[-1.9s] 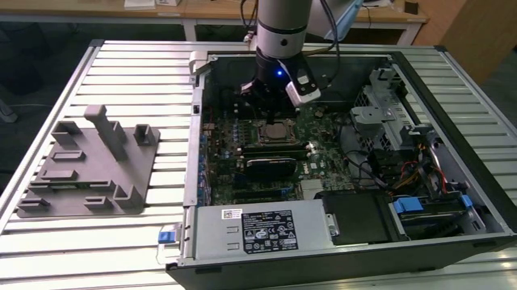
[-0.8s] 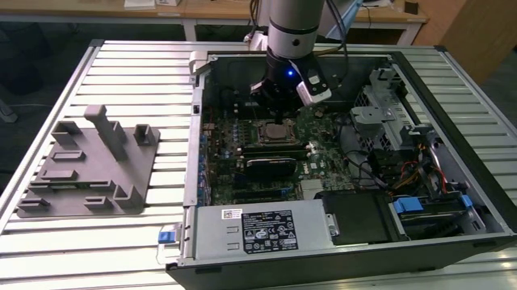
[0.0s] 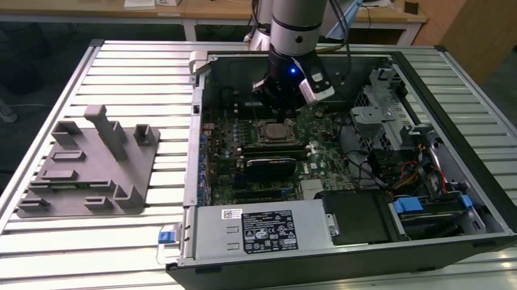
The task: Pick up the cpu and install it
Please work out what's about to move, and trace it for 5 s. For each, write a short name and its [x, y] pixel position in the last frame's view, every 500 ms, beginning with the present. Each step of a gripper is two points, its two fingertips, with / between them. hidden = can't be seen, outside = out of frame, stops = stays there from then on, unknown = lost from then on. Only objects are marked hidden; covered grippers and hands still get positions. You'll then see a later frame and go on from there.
gripper: [280, 120]/[279, 120] [280, 119]/[279, 119] [280, 119]/[279, 119] [280, 119]/[279, 119] [279, 119]/[278, 119] [272, 119]/[272, 119] [265, 119]/[265, 119] [259, 119]/[258, 119] [252, 119]/[252, 119] [250, 115]/[250, 115] [249, 114]/[249, 114]

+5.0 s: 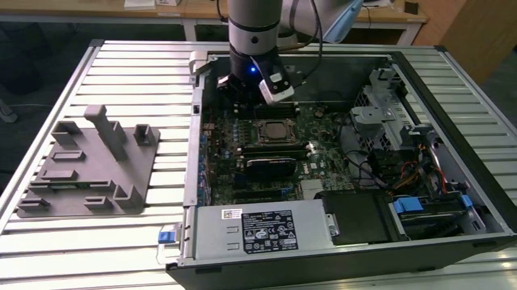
metal CPU socket lever: [252, 114] [253, 113] [253, 113] [253, 112] [254, 112] [255, 111] [259, 111] [268, 113] stops
gripper: [249, 114]/[249, 114] [247, 111]/[247, 111] [246, 108]/[245, 108] [245, 105]/[245, 105] [245, 104]/[245, 104] [249, 104]/[248, 104] [255, 104]/[255, 104] [260, 104]/[260, 104] [262, 104]/[262, 104] [264, 105]/[263, 105] [266, 107]/[266, 107]

